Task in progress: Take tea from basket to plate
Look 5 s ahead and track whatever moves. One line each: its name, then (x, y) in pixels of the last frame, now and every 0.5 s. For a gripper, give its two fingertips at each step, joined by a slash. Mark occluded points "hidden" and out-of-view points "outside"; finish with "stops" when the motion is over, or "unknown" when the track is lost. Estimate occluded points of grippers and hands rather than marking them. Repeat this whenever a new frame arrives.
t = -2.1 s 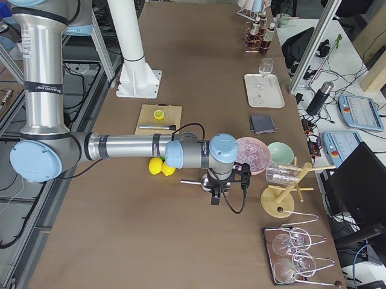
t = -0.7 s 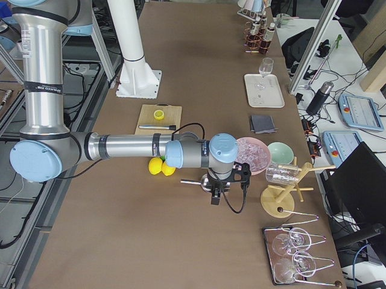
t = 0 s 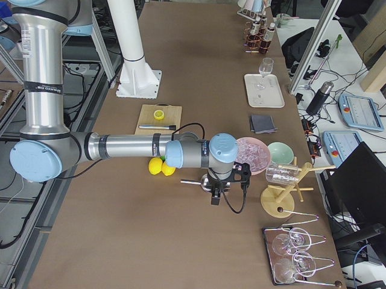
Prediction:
robot's left gripper: outside/(224, 1) outside/(223, 1) outside/(223, 1) outside/(224, 1) outside/(224, 1) outside outside outside outside/(245, 3) outside/(252, 1) outside

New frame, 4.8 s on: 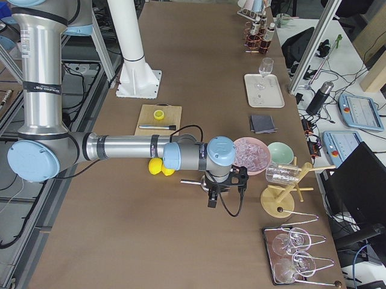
copper wire bottle basket: (257, 36) (257, 36) (257, 36) (257, 36) (257, 34) (255, 26) (243, 23) (232, 21) (224, 28) (217, 43) (211, 57)
tea bottle with white cap: (267, 39) (267, 39) (267, 39) (267, 39) (267, 36) (265, 29) (253, 27) (241, 26) (232, 33) (226, 48) (219, 63)
tea bottle with white cap: (253, 34) (253, 34) (253, 34) (253, 34) (253, 31) (249, 23) (238, 21) (227, 18) (219, 25) (212, 40) (205, 55)
tea bottle with white cap: (261, 28) (261, 28) (261, 28) (261, 28) (261, 26) (259, 17) (249, 15) (238, 12) (230, 19) (224, 34) (219, 49)
robot's left gripper: outside outside/(258, 3) (270, 5)/(259, 8) (266, 9)/(263, 9) (268, 3)/(265, 4) outside outside outside (232, 1)/(229, 1) (225, 19)/(221, 19) (213, 33)/(209, 34)

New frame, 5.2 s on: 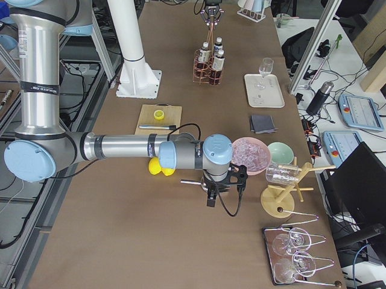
copper wire bottle basket: (208, 63) (200, 69) (196, 73) (196, 73) stops
tea bottle with white cap: (217, 68) (209, 75) (204, 79) (204, 79) (205, 79) (205, 78) (205, 78) (206, 78) (206, 78) (206, 77) (209, 76)
tea bottle with white cap: (203, 60) (194, 66) (190, 70) stops
tea bottle with white cap: (217, 54) (208, 59) (203, 63) stops
robot's left gripper: (209, 37)/(205, 38) (202, 44)/(199, 44) (202, 45)/(199, 45) (202, 45)/(199, 45) stops
robot's right gripper: (216, 178)/(213, 200) (219, 163)/(218, 183) (227, 135)/(227, 152) (229, 104)/(225, 118) (229, 78)/(223, 89) (227, 64)/(221, 74) (219, 61)/(213, 69) (215, 62)/(210, 68) (209, 62)/(206, 67) (208, 63)/(205, 66) (207, 58)/(205, 61)

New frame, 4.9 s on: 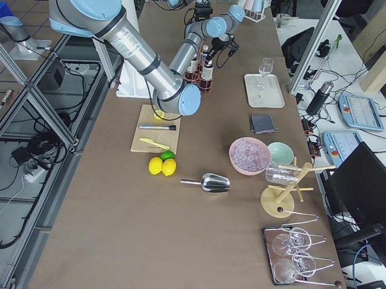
copper wire bottle basket: (198, 72) (199, 71) (200, 70) (203, 66) (211, 59) (225, 39) (237, 24) (243, 21) (249, 22) (255, 25) (259, 27)
tea bottle with white cap: (207, 76) (219, 71) (231, 67) (244, 68) (259, 82) (265, 87) stops
tea bottle with white cap: (192, 69) hidden hidden hidden (207, 54) (221, 36) (234, 21) (239, 19) (244, 19) (250, 22) (254, 24)
tea bottle with white cap: (204, 61) hidden hidden hidden (220, 47) (229, 29) (240, 14) (246, 13) (253, 14) (261, 18) (266, 20)
robot's left gripper: (205, 43)/(201, 44) (205, 43)/(201, 43) (207, 42)/(203, 42) (212, 34)/(208, 35) (219, 22)/(215, 22) (231, 0)/(228, 1) outside outside outside outside outside
robot's right gripper: (207, 60)/(205, 62) (211, 49)/(208, 51) (232, 45)/(230, 48) (258, 60)/(256, 63) (265, 73)/(264, 77) (266, 72)/(267, 76) (266, 74)/(267, 77) (265, 72)/(266, 76) (263, 66)/(266, 74) (252, 85)/(255, 95) (240, 124)/(244, 138)

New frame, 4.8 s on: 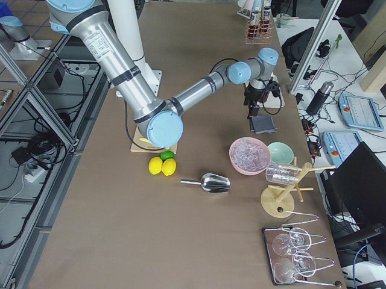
copper wire bottle basket: (259, 27) (259, 27) (258, 29) (257, 31) (257, 32) (256, 34) (257, 35) stops
tea bottle with white cap: (254, 23) (255, 24) (254, 26) (253, 28) (252, 30) (252, 31) (253, 33) stops
tea bottle with white cap: (265, 20) (266, 20) (266, 22) (264, 24) (264, 26) (263, 27) stops
robot's left gripper: outside outside outside/(266, 1) (268, 2)/(265, 4) (268, 3)/(265, 5) (267, 4)/(263, 6) (270, 3)/(259, 8) outside/(259, 4) outside outside outside
robot's right gripper: (245, 105)/(249, 118) (234, 153)/(238, 169) (219, 177)/(220, 197) (214, 181)/(214, 201) (210, 184)/(209, 205) (207, 188)/(206, 209) (206, 191)/(204, 212) (206, 192)/(203, 213) stops

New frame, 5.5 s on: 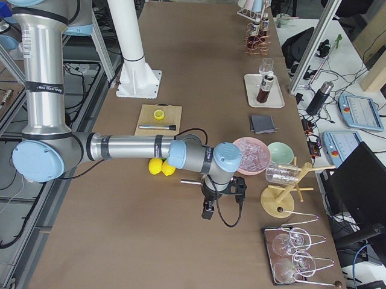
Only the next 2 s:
robot's left gripper: outside/(235, 0) outside/(229, 2) outside/(221, 2) outside/(217, 2) outside/(217, 1)

